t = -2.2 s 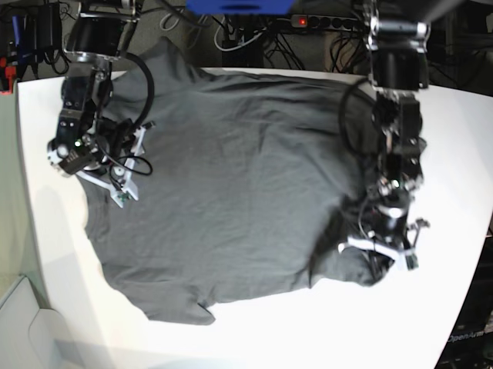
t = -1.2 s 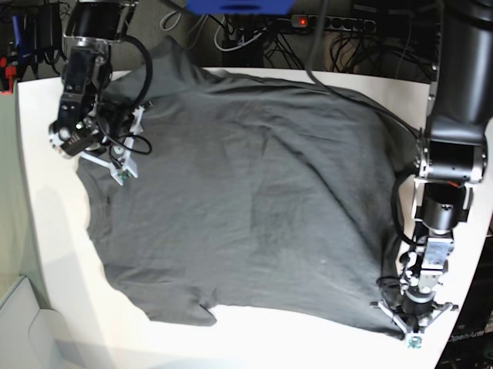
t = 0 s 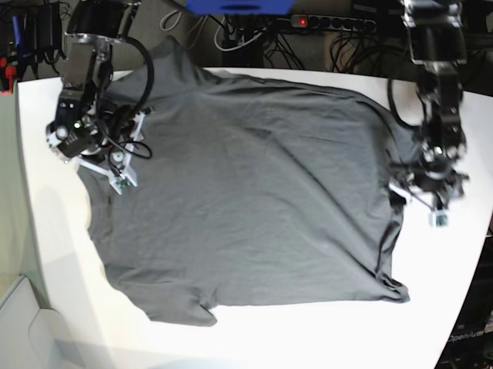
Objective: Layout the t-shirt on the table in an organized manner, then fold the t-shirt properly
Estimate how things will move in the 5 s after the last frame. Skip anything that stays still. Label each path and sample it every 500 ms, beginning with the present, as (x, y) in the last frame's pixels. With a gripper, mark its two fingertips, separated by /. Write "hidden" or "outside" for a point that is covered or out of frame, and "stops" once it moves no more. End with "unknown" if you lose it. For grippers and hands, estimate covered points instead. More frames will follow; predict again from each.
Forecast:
grey t-shirt: (243, 188) (243, 188) (259, 189) (266, 187) stops
robot's left gripper: (432, 209)/(399, 213) (439, 143)/(409, 152) (461, 105)/(434, 117) (461, 88)/(433, 99) (472, 97)/(443, 109) (478, 97)/(435, 104) (485, 102)/(446, 112) (476, 102)/(439, 114) (466, 157)/(423, 164) (417, 184)/(415, 184) (411, 192)/(409, 192)
robot's right gripper: (137, 137)/(119, 146) (136, 138)/(119, 147) (135, 138)/(118, 147) (137, 137)/(120, 146) (128, 126)/(110, 136) (109, 99)/(84, 107) (115, 97)/(89, 105) (108, 99)/(83, 107) (123, 172)/(104, 182) (137, 194)/(136, 195) (139, 206)/(138, 206)

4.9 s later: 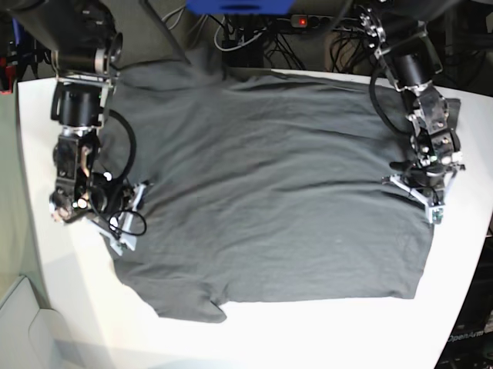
robot's left gripper: (412, 191)/(410, 191) (410, 197)/(408, 197) (423, 215)/(421, 215) (474, 147)/(434, 159) (465, 124)/(429, 135) (455, 118)/(439, 125) (438, 127)/(436, 128) stops
robot's right gripper: (141, 202)/(140, 203) (126, 225)/(125, 225) (103, 237)/(102, 237) (98, 148)/(74, 158) (85, 126)/(61, 134) (86, 114)/(62, 122) (129, 102)/(106, 110) (127, 100)/(104, 108) (129, 79)/(106, 86) (132, 76)/(110, 83) (137, 80)/(116, 86)

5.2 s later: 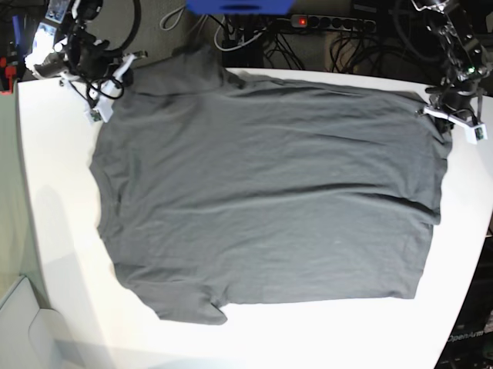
grey t-shirt: (263, 189) (262, 188) (263, 199) stops
robot's left gripper: (438, 127)/(435, 128) (436, 122)/(434, 123) (451, 125)/(448, 125) (456, 128)/(453, 129) stops
robot's right gripper: (131, 81)/(128, 81) (120, 102)/(119, 102) (104, 147)/(103, 148) (118, 167)/(117, 167) (130, 158)/(115, 164) (146, 106)/(120, 119) (157, 94)/(131, 105) (161, 88)/(135, 99) (147, 85)/(146, 85) (153, 87)/(152, 88) (138, 98)/(137, 99)

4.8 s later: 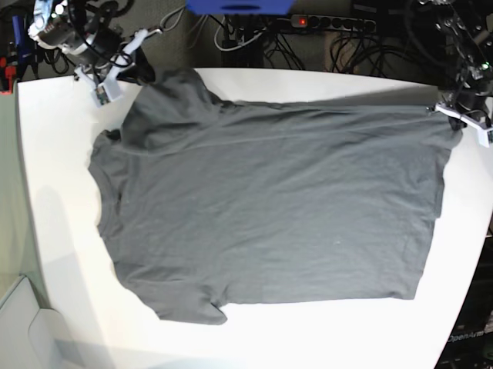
grey t-shirt: (263, 202) (263, 200) (262, 205) (262, 216) (261, 222) stops
robot's left gripper: (456, 128)/(453, 128) (458, 134)/(456, 135) (459, 144)/(457, 145) (459, 168)/(456, 169) (455, 196)/(452, 197) (447, 202)/(444, 202) (446, 204)/(443, 204) (448, 214)/(445, 215) (463, 205)/(428, 211) (477, 169)/(449, 185) (452, 174)/(423, 185)
robot's right gripper: (153, 83)/(152, 83) (109, 111)/(108, 111) (106, 140)/(105, 140) (103, 179)/(102, 179) (106, 198)/(105, 199) (118, 209)/(116, 209) (130, 206)/(129, 206) (127, 205)/(126, 205) (115, 186)/(89, 196) (120, 154)/(94, 163) (121, 149)/(95, 158)

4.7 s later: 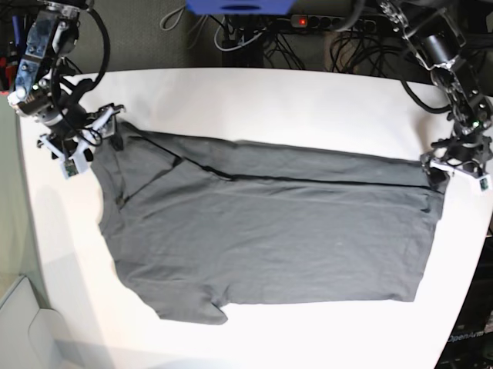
grey t-shirt: (261, 224) (262, 223) (263, 223) (263, 223) (263, 223) (263, 222) (265, 223) (266, 216) (265, 206) (260, 192) (257, 186)
robot's left gripper: (463, 176)/(433, 188) (447, 177)/(431, 183) (439, 179)/(438, 180) (439, 179)/(438, 180) (439, 179)/(438, 180) (443, 178)/(442, 179) (445, 170)/(443, 171) (445, 168)/(444, 169) (448, 151)/(447, 152) (443, 138)/(441, 139) (446, 134)/(441, 135)
robot's right gripper: (122, 149)/(96, 158) (121, 149)/(95, 158) (123, 136)/(97, 146) (142, 132)/(115, 142) (139, 138)/(116, 146) (119, 155)/(117, 155) (105, 184)/(104, 185) (112, 175)/(110, 176) (113, 137)/(111, 138) (117, 92)/(115, 93) (115, 92)/(114, 93)

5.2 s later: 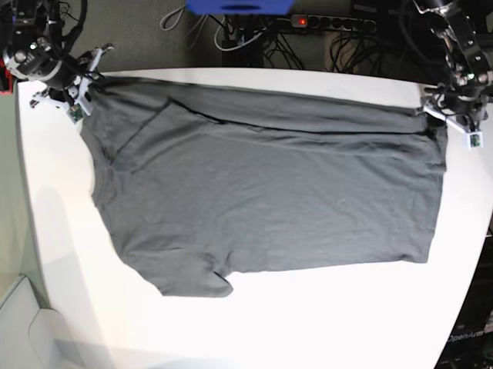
robot's left gripper: (456, 128)/(431, 132) (469, 127)/(442, 131) (491, 178)/(454, 188) (458, 252)/(420, 261) (443, 248)/(406, 255) (439, 240)/(402, 247) (441, 251)/(405, 260) (442, 243)/(410, 256) (428, 232)/(401, 240) (419, 231)/(419, 232) (406, 237)/(405, 238)
robot's right gripper: (104, 92)/(93, 99) (95, 98)/(78, 109) (70, 205)/(52, 213) (118, 237)/(98, 244) (144, 239)/(124, 246) (132, 249)/(111, 253) (131, 235)/(118, 237) (125, 234)/(123, 234) (125, 234)/(123, 234) (124, 235)/(122, 235) (106, 238)/(105, 238)

